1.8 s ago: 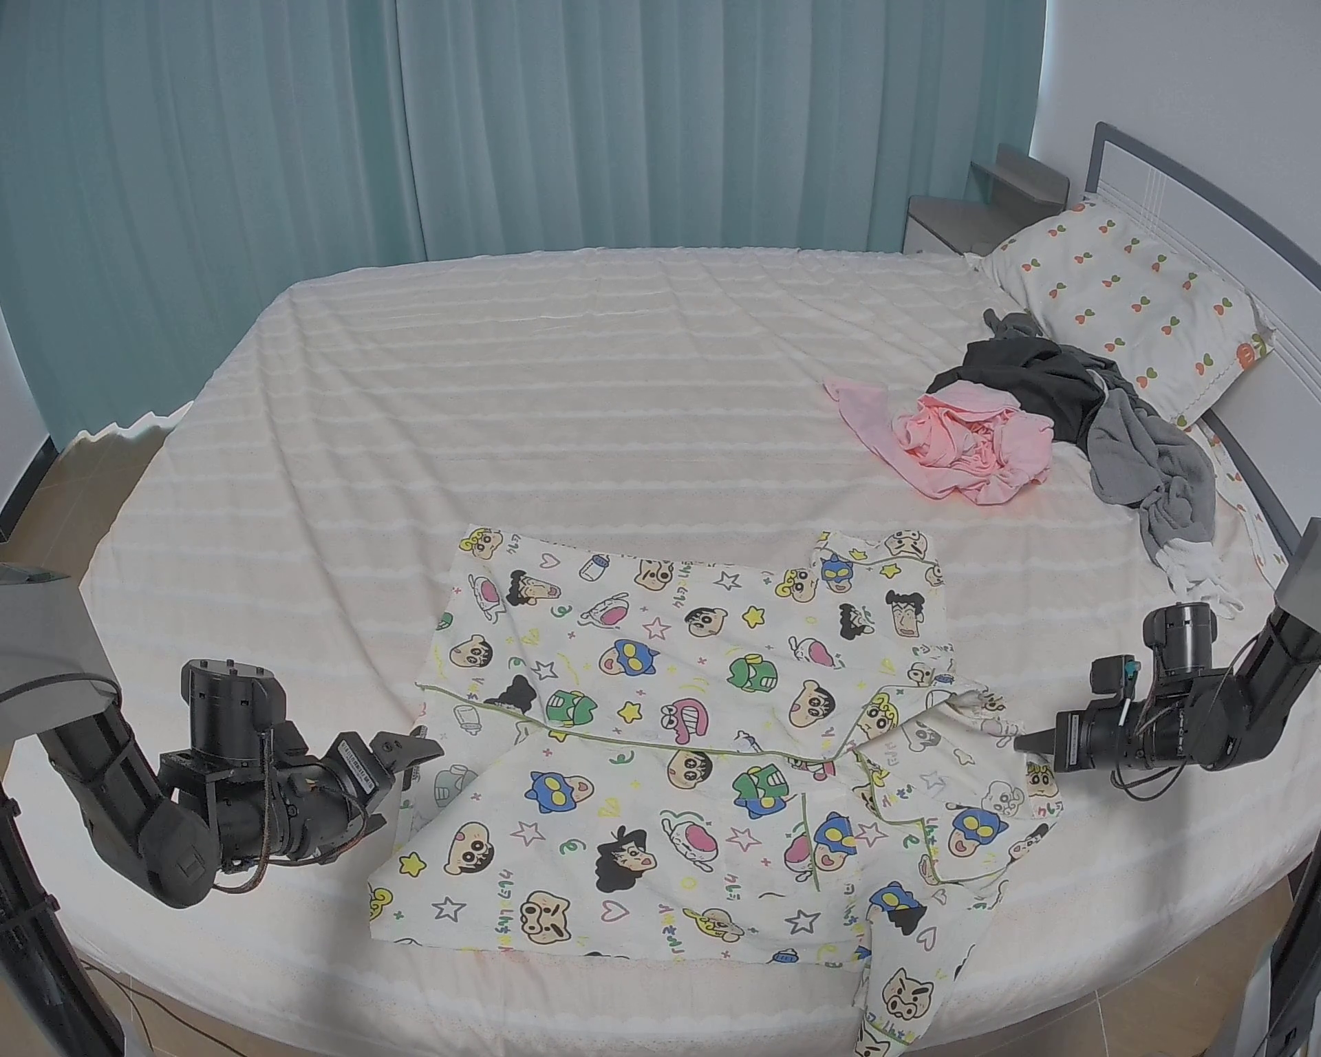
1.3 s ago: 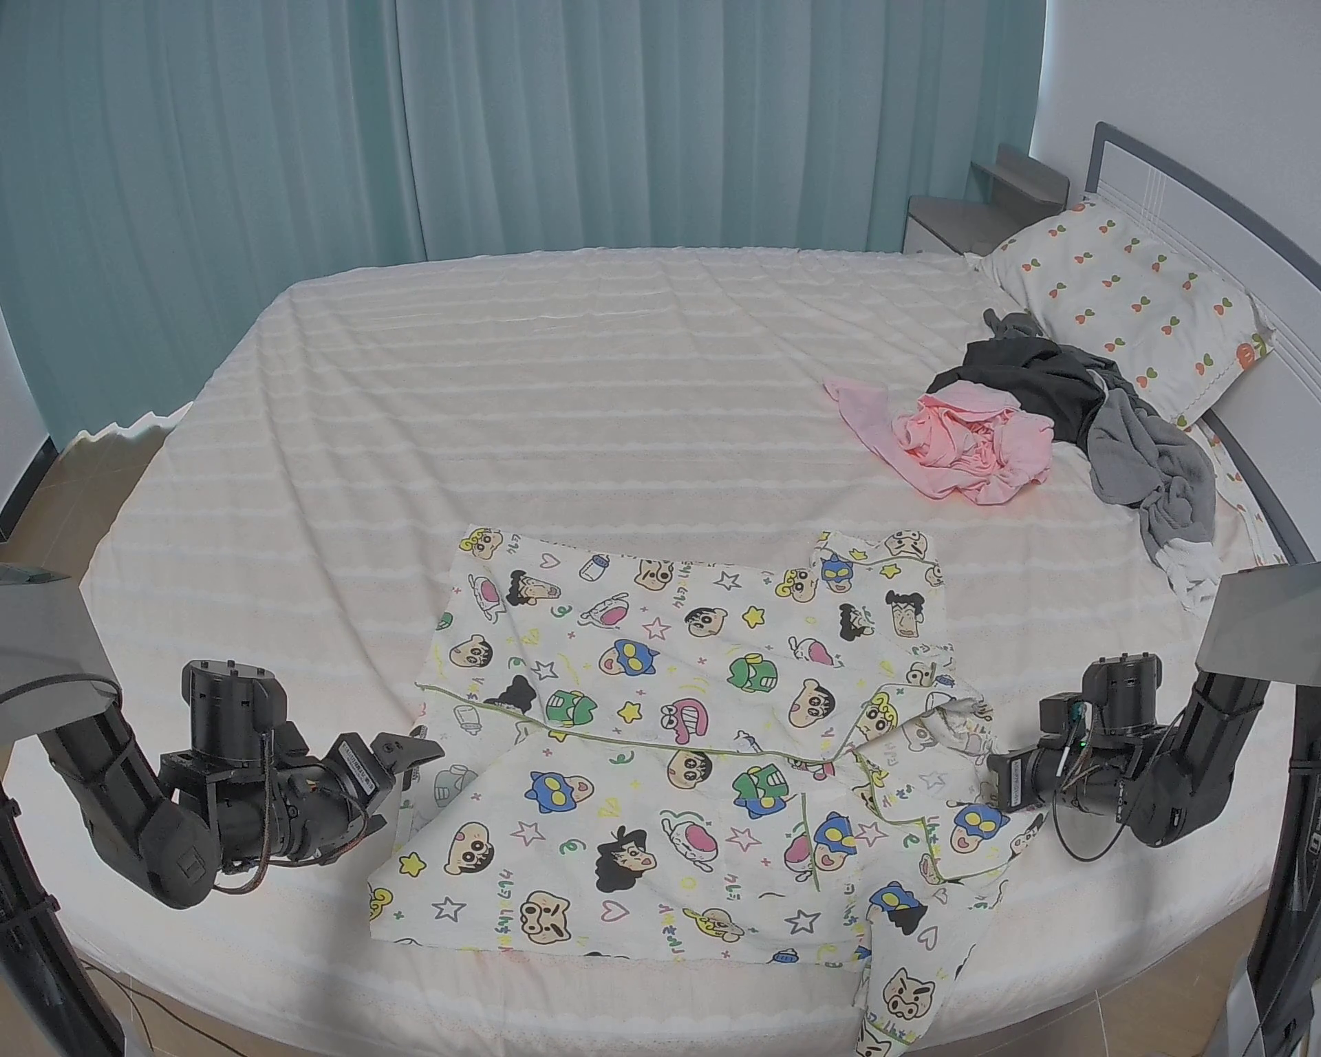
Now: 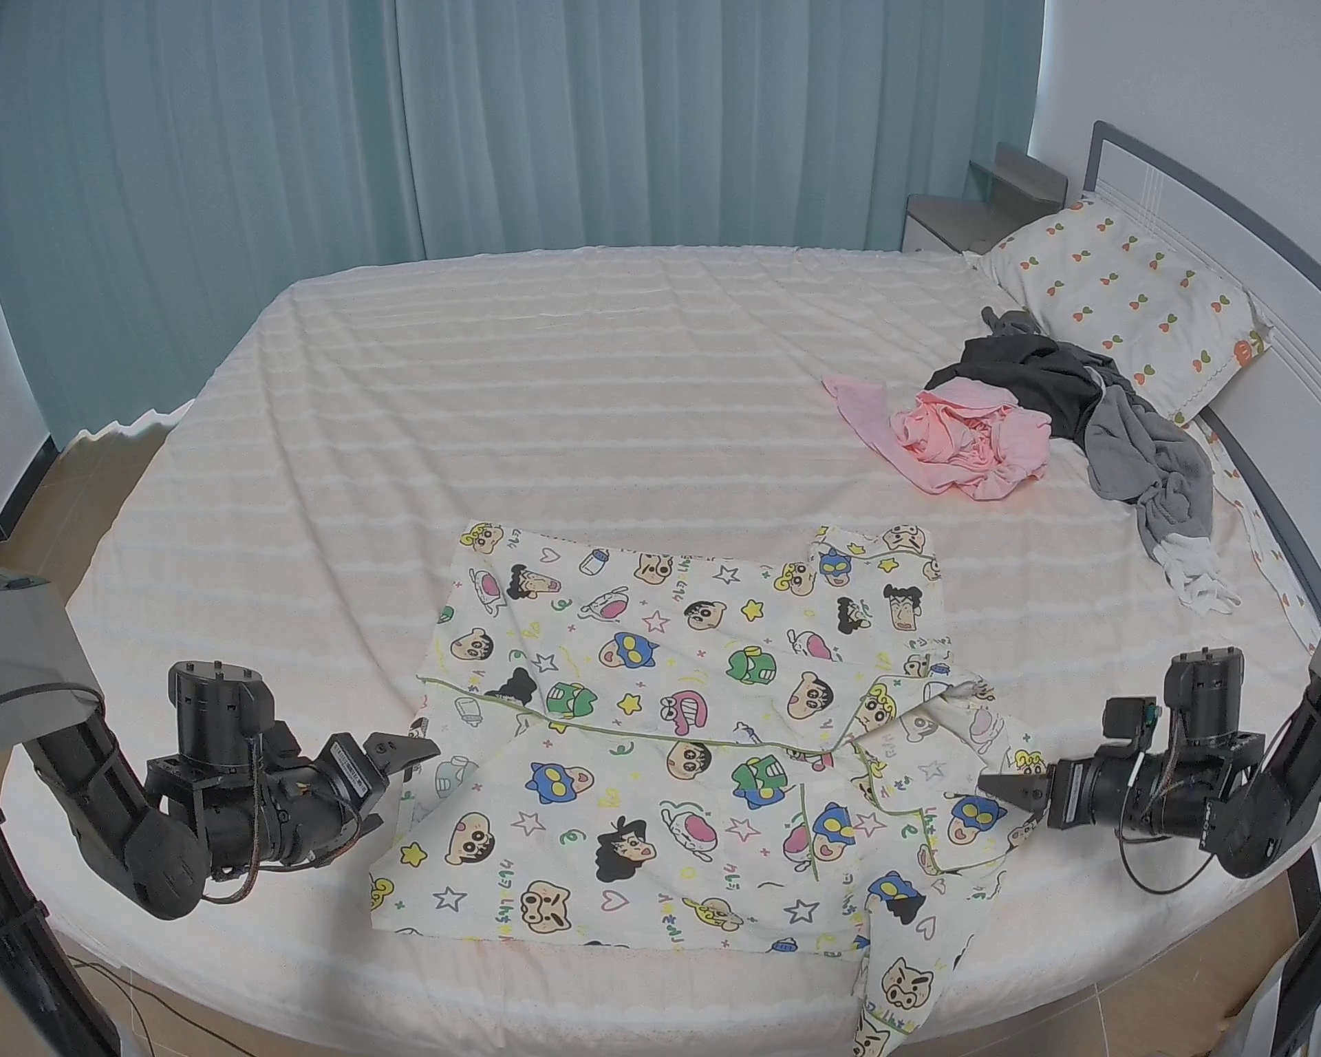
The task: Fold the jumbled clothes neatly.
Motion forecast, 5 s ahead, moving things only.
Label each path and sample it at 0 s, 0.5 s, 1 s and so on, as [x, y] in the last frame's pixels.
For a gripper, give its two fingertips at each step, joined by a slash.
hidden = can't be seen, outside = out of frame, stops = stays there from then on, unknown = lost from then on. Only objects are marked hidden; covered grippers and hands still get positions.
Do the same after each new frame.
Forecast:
white cartoon-print pajama shirt: [710, 760] [713, 738] [717, 717] [718, 707] stops
robot's left gripper: [380, 818]/[434, 751] [360, 844]/[432, 793] [391, 850]/[463, 800] [407, 808]/[411, 805] [389, 780]/[393, 778] [383, 772]/[386, 769] [378, 765]/[381, 762] [372, 777]/[376, 775] [364, 770]/[367, 768] [345, 741]/[348, 738] [337, 721]/[340, 718]
robot's right gripper: [981, 780]/[1048, 772] [954, 847]/[1018, 836] [938, 869]/[1002, 855] [884, 926]/[955, 904] [860, 928]/[931, 905] [915, 913]/[919, 912] [927, 926]/[931, 925] [919, 920]/[978, 916] [906, 906]/[968, 906] [902, 950]/[965, 922] [850, 950]/[922, 926]

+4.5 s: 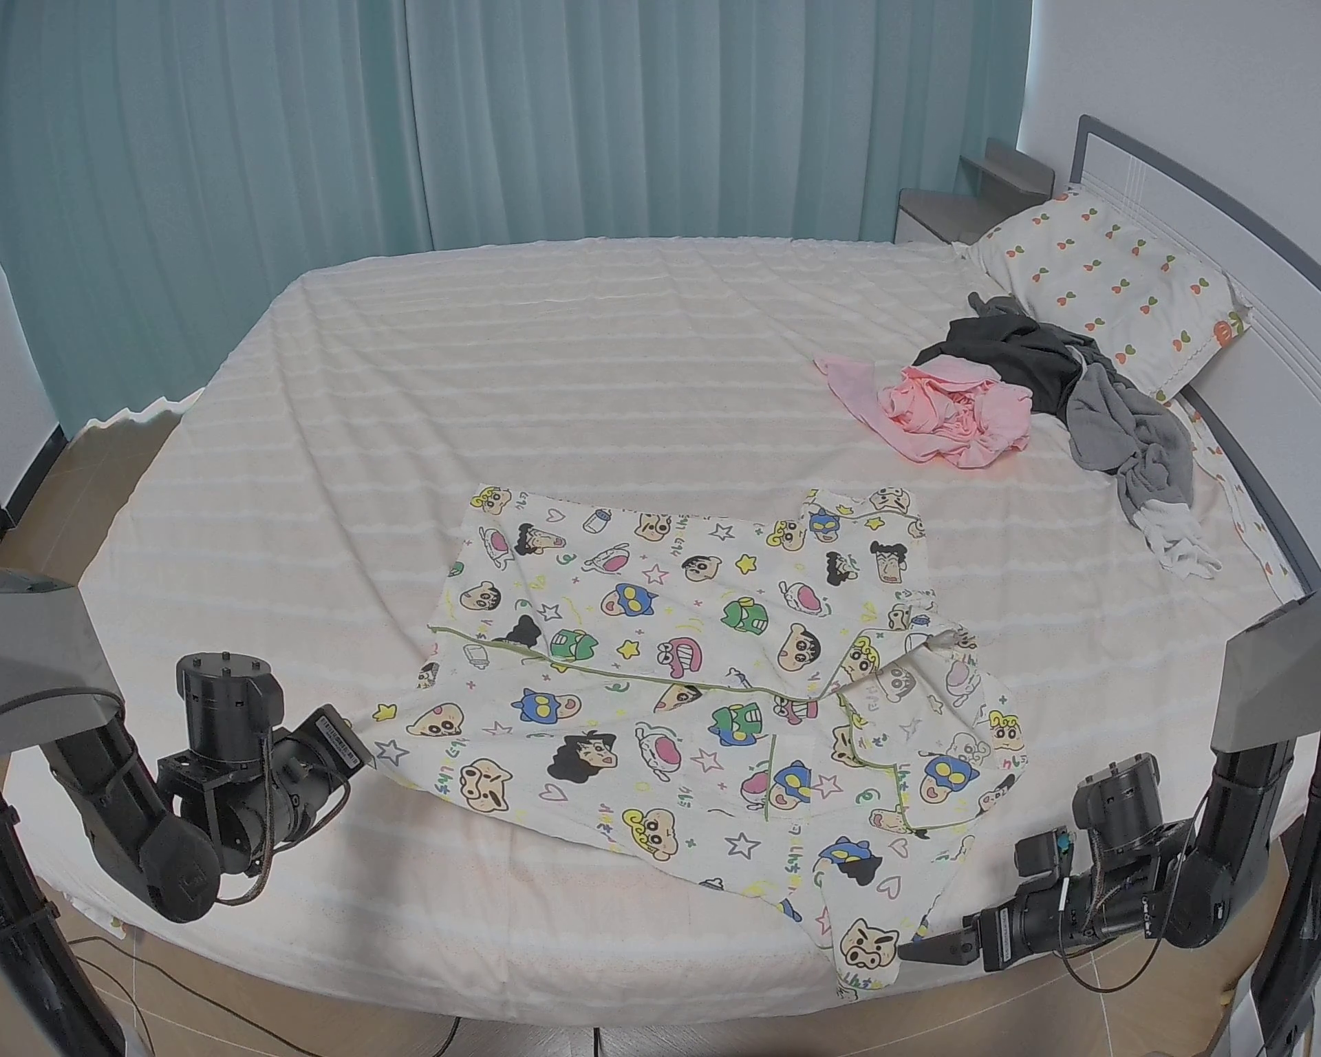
white cartoon-print pajama shirt: [712, 706] [712, 704] [710, 704] [712, 704] [712, 699] [713, 702] [714, 707] [713, 712] [710, 718] [708, 723] [693, 742]
robot's left gripper: [345, 741]/[348, 738] [337, 721]/[340, 718] [337, 720]/[340, 717] [337, 722]/[340, 720] [332, 711]/[335, 709] [333, 726]/[336, 723] [338, 726]/[341, 724] [336, 758]/[339, 755] [330, 781]/[334, 779] [333, 800]/[337, 798] [336, 801]/[339, 799]
robot's right gripper: [902, 950]/[965, 922] [850, 950]/[922, 926] [855, 946]/[873, 941] [885, 939]/[889, 938] [941, 888]/[943, 888] [947, 914]/[950, 914] [946, 941]/[949, 942] [958, 944]/[960, 945] [970, 969]/[973, 970] [984, 980]/[987, 980] [956, 985]/[1008, 982]

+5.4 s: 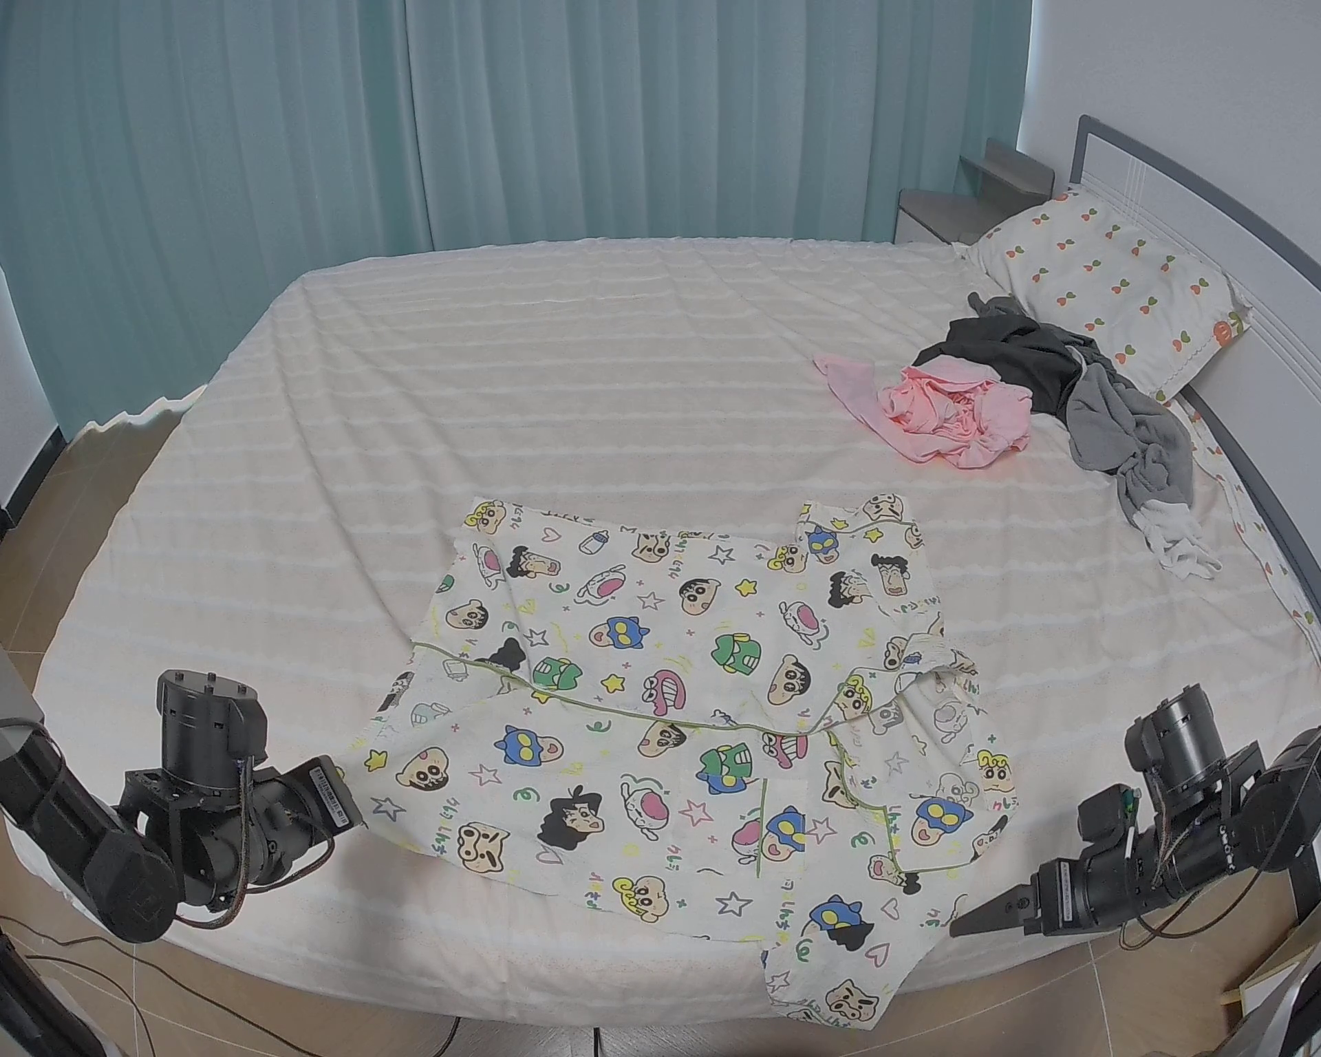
robot's left gripper: [337, 798]/[345, 793] [294, 813]/[379, 776] [347, 736]/[425, 689] [370, 745]/[445, 696] [412, 758]/[439, 743] [437, 755]/[441, 753] [434, 756]/[439, 755] [384, 723]/[388, 721] [440, 715]/[443, 712] [425, 709]/[433, 703] [402, 722]/[464, 666]
robot's right gripper: [954, 928]/[1026, 928] [983, 848]/[1049, 858] [1001, 782]/[1059, 800] [1005, 788]/[1058, 806] [1002, 797]/[1056, 814] [1000, 801]/[1054, 819] [997, 808]/[1051, 825] [996, 809]/[1050, 826] [996, 811]/[1050, 828] stops

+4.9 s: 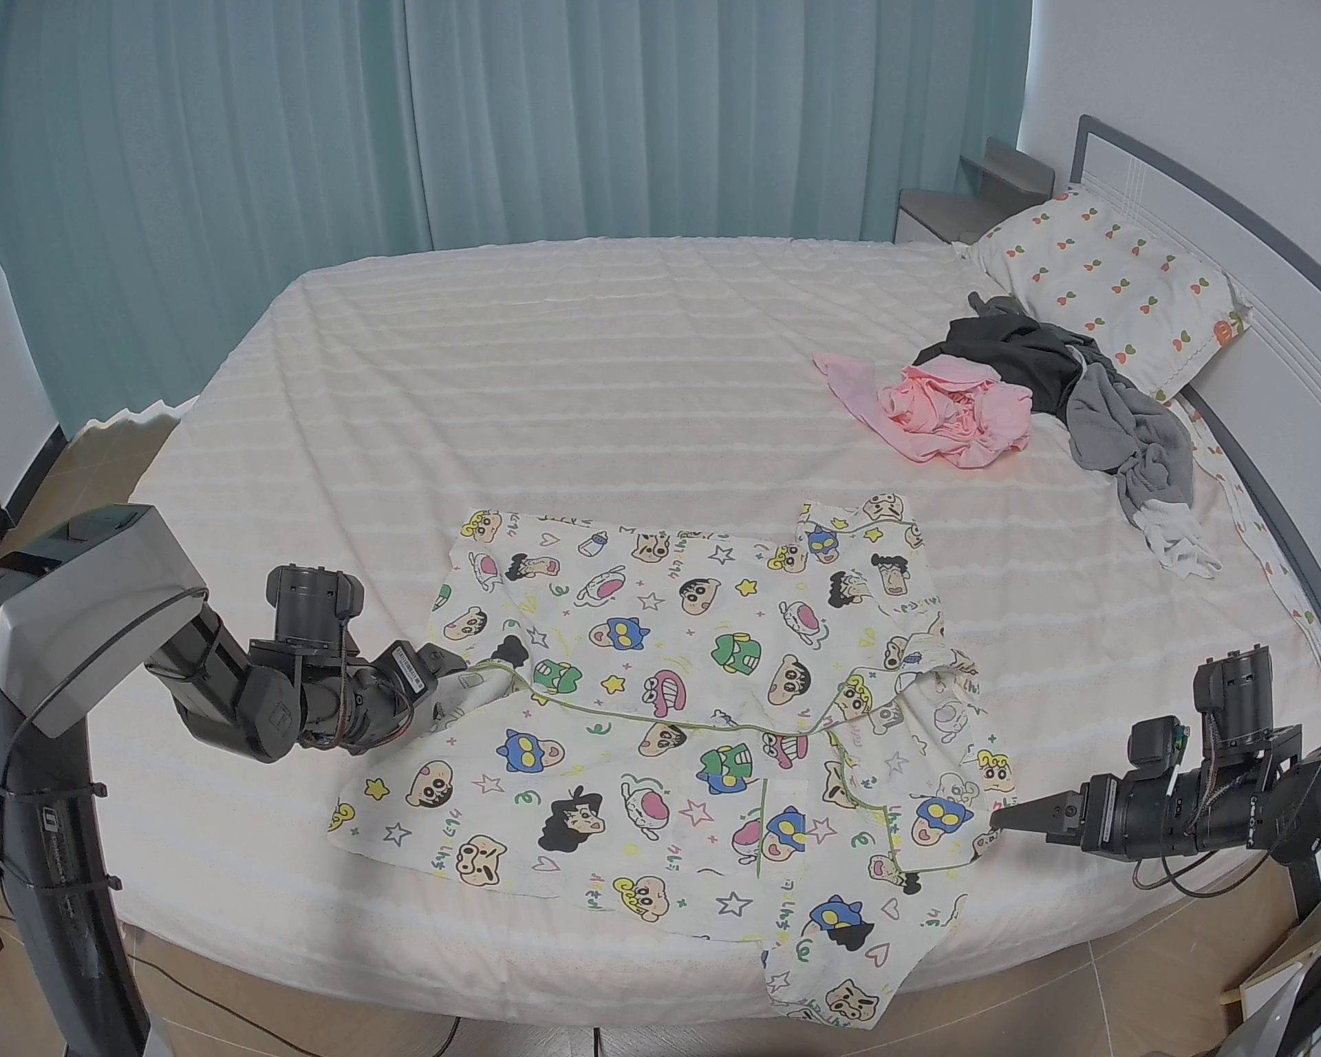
robot's left gripper: [397, 723]/[461, 668] [436, 705]/[449, 690] [408, 682]/[410, 680] [398, 688]/[421, 665] [423, 704]/[458, 666] [431, 691]/[434, 688] [413, 719]/[467, 662] [445, 698]/[447, 695] [422, 674]/[425, 672] [391, 667]/[394, 665] [353, 674]/[419, 636]

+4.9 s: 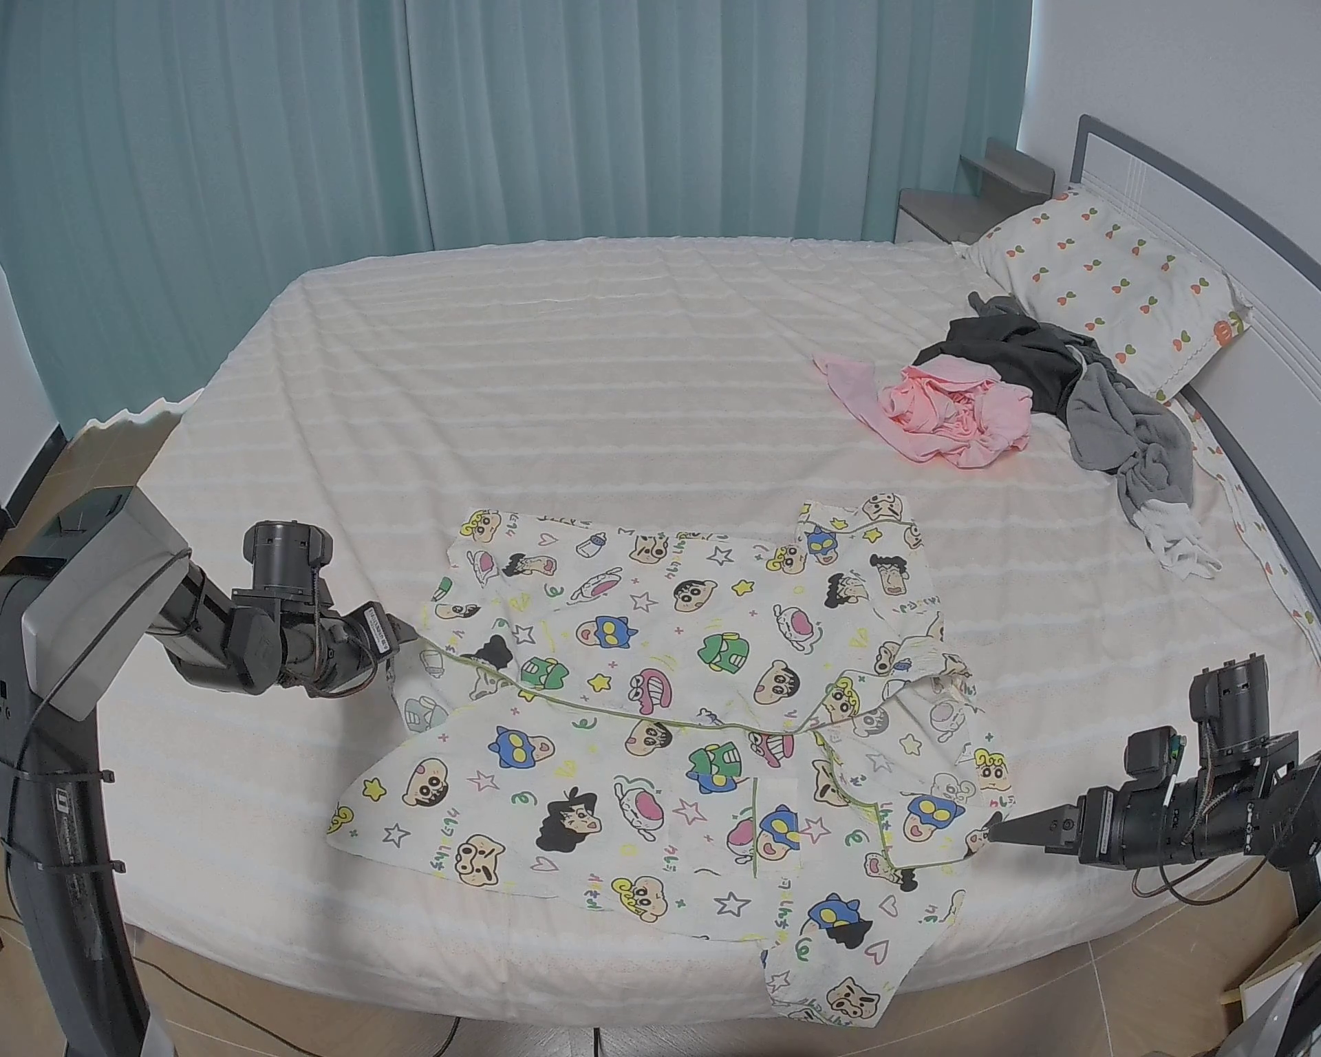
white cartoon-print pajama shirt: [681, 743] [680, 764] [679, 784] [681, 803] [682, 823] stops
robot's left gripper: [360, 666]/[411, 637] [357, 695]/[418, 636] [353, 693]/[413, 633] [354, 687]/[408, 617] [353, 704]/[407, 634] [359, 705]/[399, 622] [363, 711]/[393, 623] stops
robot's right gripper: [991, 833]/[1047, 846] [991, 834]/[1047, 846] [991, 833]/[1047, 846] [993, 829]/[1048, 842] [1002, 730]/[1055, 755] [955, 601]/[1012, 634] [897, 616]/[954, 649] [921, 613]/[924, 614] [943, 564]/[945, 566] [950, 551]/[953, 553] [956, 572]/[1011, 610]

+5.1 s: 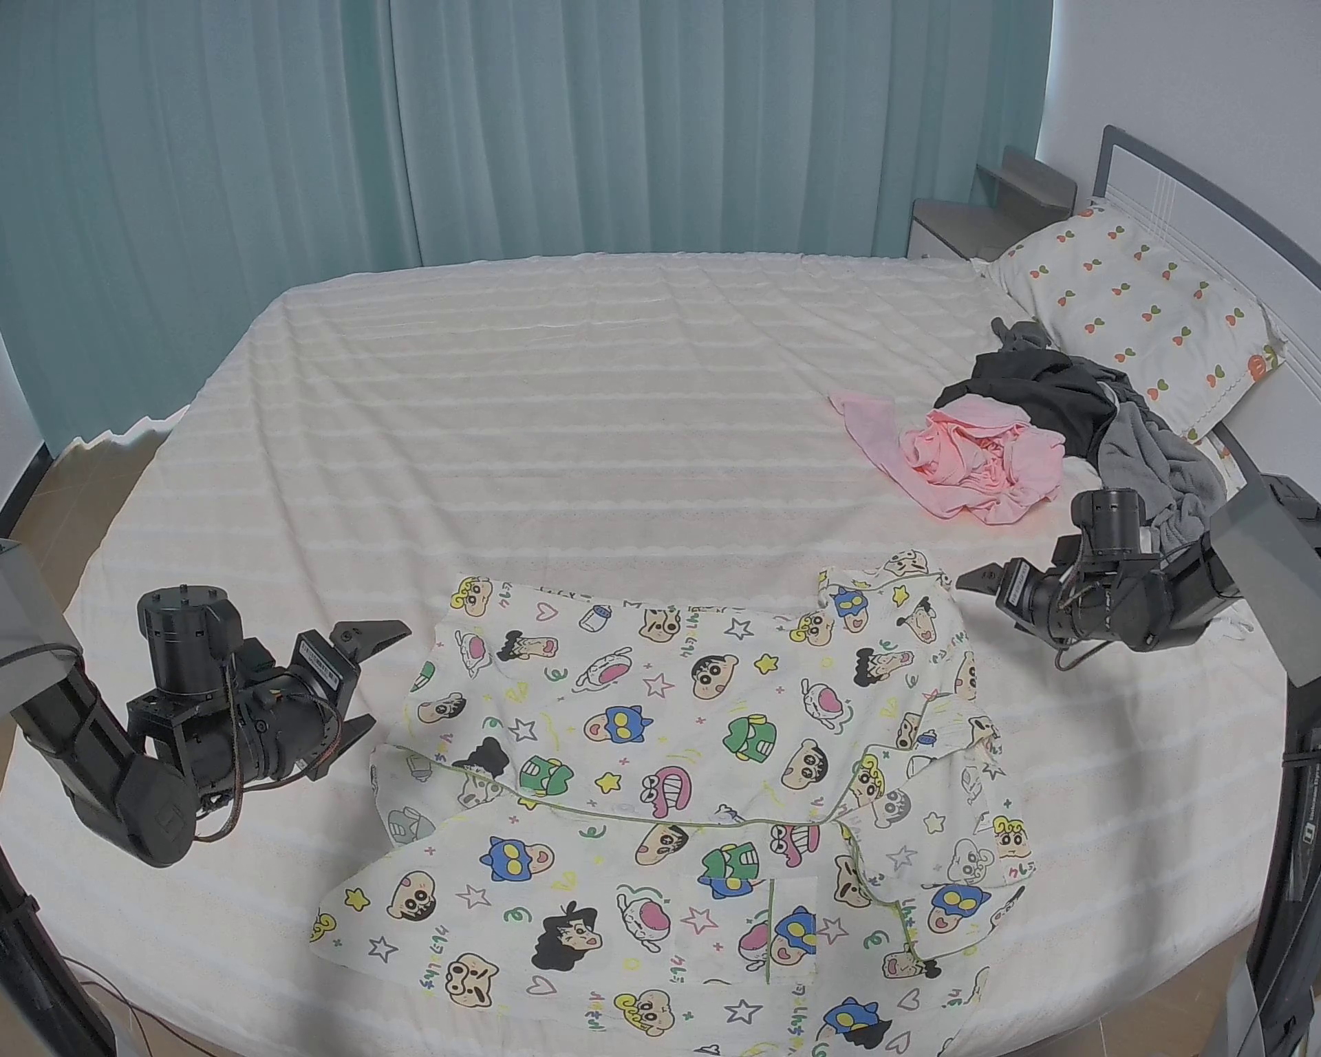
white cartoon-print pajama shirt: [685, 826] [687, 791] [689, 729] [689, 718] stops
robot's left gripper: [372, 719]/[405, 633] [379, 743]/[419, 664] [368, 858]/[444, 816] [386, 865]/[454, 806] [379, 845]/[439, 780] [403, 801]/[417, 783] [394, 805]/[397, 803] [379, 782]/[382, 779] stops
robot's right gripper: [961, 588]/[1016, 627] [983, 705]/[1038, 739] [992, 824]/[1042, 842] [986, 829]/[1035, 843] [973, 842]/[1022, 850] [969, 852]/[1018, 860] [940, 917]/[996, 909] [881, 947]/[952, 929] [838, 939]/[919, 930] [823, 943]/[910, 933] [809, 937]/[896, 929]

